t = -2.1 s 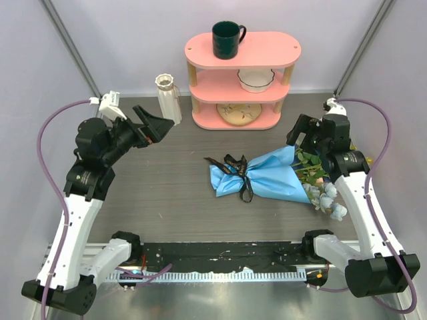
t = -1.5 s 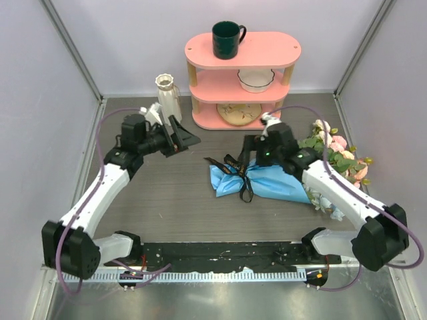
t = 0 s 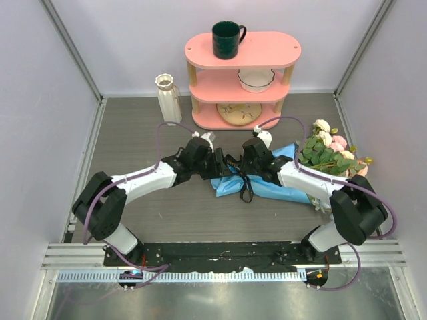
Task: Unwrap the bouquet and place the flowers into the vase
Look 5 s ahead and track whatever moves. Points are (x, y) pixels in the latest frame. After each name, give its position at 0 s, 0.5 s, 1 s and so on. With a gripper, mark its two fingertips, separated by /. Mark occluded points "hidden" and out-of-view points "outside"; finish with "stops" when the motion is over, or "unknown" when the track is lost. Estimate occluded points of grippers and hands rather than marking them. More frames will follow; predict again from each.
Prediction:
black ribbon: (238, 173) (242, 175) (246, 174) (246, 172) (246, 172) (245, 171) (241, 167) (236, 166) (231, 171) (225, 175) (228, 170)
robot's left gripper: (222, 176)/(231, 174) (224, 175)/(236, 177) (223, 174)/(235, 178) (225, 168)/(237, 172) (230, 167)/(239, 171) (237, 168)/(237, 168) (226, 177)/(226, 177) (205, 209)/(206, 209) (206, 176)/(206, 176) (169, 168)/(169, 168) (169, 185)/(170, 185)
robot's right gripper: (242, 166)/(249, 167) (247, 159)/(247, 159) (249, 159)/(249, 159) (248, 160)/(249, 160) (248, 160)/(248, 160) (249, 160)/(249, 160) (252, 150)/(252, 150) (254, 128)/(254, 128) (263, 135)/(264, 135) (266, 112)/(266, 112) (286, 91)/(287, 91)

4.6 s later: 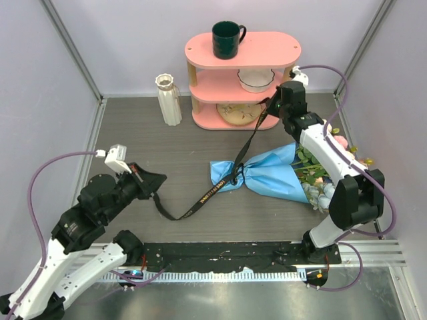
black ribbon: (223, 177) (230, 167) (224, 180) (223, 180) (225, 178) (227, 177) (229, 175) (229, 175) (229, 175) (229, 175) (233, 177)
robot's left gripper: (166, 175)/(166, 175) (174, 187)/(177, 187) (211, 180)/(219, 179) (234, 172)/(238, 171) (234, 174)/(236, 173) (234, 175)/(237, 174) stops
robot's right gripper: (269, 103)/(269, 103) (290, 87)/(291, 87) (268, 121)/(282, 125) (246, 163)/(248, 163) (242, 173)/(245, 173) (243, 175)/(243, 175) (248, 175)/(249, 175) (244, 182)/(248, 181) (244, 179)/(246, 178) (241, 178)/(243, 177) (247, 175)/(248, 175)

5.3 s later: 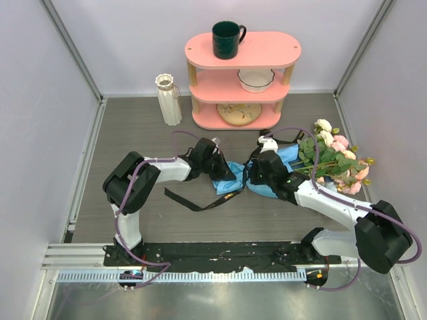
black ribbon: (238, 179) (239, 183) (244, 170) (267, 155) (244, 142) (252, 145) (279, 156) (254, 171) (236, 190) (207, 189) (133, 181)
robot's left gripper: (235, 178)/(235, 178) (235, 178)/(235, 178) (234, 178)/(235, 178) (234, 178)/(235, 178) (234, 178)/(235, 178) (233, 177)/(234, 177) (231, 176)/(238, 174) (219, 152)/(228, 164) (234, 155)/(238, 171) (218, 153)/(218, 153) (91, 126)/(91, 126)
robot's right gripper: (250, 173)/(250, 173) (241, 162)/(241, 162) (241, 150)/(241, 150) (301, 131)/(301, 131) (249, 100)/(249, 100) (291, 87)/(291, 87) (305, 73)/(305, 73) (250, 109)/(250, 109) (221, 137)/(221, 137) (229, 127)/(245, 121) (250, 124)/(271, 122)

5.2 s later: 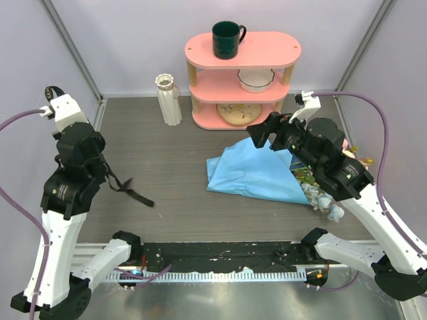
black ribbon: (110, 179) (118, 200) (123, 202) stops
blue wrapping paper: (258, 172) (258, 172) (258, 172) (258, 171) (258, 172) (258, 176) (259, 180) (258, 188) (256, 197) (255, 200) (254, 201)
robot's left gripper: (83, 128)/(83, 128) (99, 161)/(99, 161) (85, 196)/(96, 176) (128, 176)/(139, 157) (195, 170)/(207, 167) (211, 165)/(224, 162) (219, 164)/(232, 161) (234, 177)/(247, 175) (232, 183)/(246, 182) (227, 184)/(243, 184) (228, 180)/(243, 181)
robot's right gripper: (248, 127)/(269, 125) (242, 141)/(262, 138) (238, 150)/(258, 148) (259, 136)/(277, 141) (247, 137)/(259, 142) (249, 160)/(261, 161) (249, 179)/(258, 182) (249, 183)/(256, 186) (268, 178)/(285, 189) (264, 186)/(281, 196) (248, 164)/(262, 171)

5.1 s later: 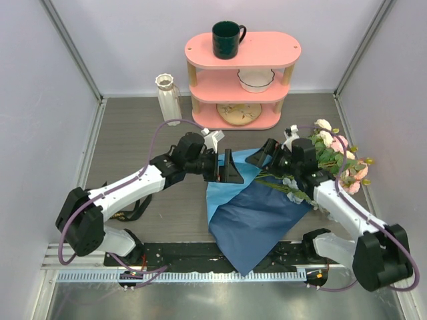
blue wrapping paper: (254, 201) (254, 189) (254, 186) (252, 187) (244, 187) (239, 187) stops
white rose stem: (299, 150) (299, 150) (299, 150) (299, 150) (299, 150) (299, 150) (299, 150) (297, 148) (297, 146) (301, 138) (299, 104)
robot's left gripper: (228, 180)/(243, 181) (224, 180)/(241, 182) (206, 178)/(228, 182) (207, 173)/(227, 178) (166, 162)/(185, 164) (180, 169)/(202, 171) (181, 169)/(202, 172) (186, 169)/(207, 172) (191, 169)/(213, 171) (190, 166)/(212, 169) (201, 162)/(219, 163)
robot's right gripper: (247, 160)/(261, 167) (240, 113)/(259, 117) (259, 129)/(280, 133) (217, 184)/(233, 183) (174, 167)/(187, 165) (271, 135)/(280, 143) (286, 146)/(292, 154) (285, 152)/(291, 159) (288, 156)/(293, 162) (292, 142)/(292, 142) (294, 114)/(295, 114)

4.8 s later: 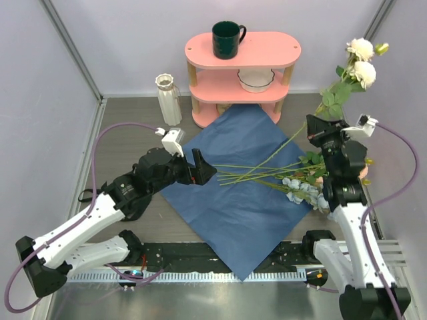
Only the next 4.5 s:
white rose stem: (328, 100) (232, 112) (210, 128) (199, 113) (150, 64) (115, 17) (115, 7) (124, 9) (133, 12) (138, 22)
robot's left gripper: (195, 166)/(215, 168) (218, 147)/(224, 148) (222, 145)/(223, 148) (220, 142)/(221, 142) (159, 82)/(160, 82) (107, 8)/(108, 8) outside (126, 7)/(126, 6) (134, 14)/(134, 14) (145, 39)/(146, 38)
robot's right gripper: (308, 116)/(309, 117) (239, 141)/(240, 141) (220, 159)/(220, 159) (217, 163)/(220, 151) (247, 137)/(269, 132) (257, 137)/(280, 134) (264, 129)/(289, 126) (261, 129)/(287, 125) (260, 131)/(285, 128) (260, 137)/(284, 135)

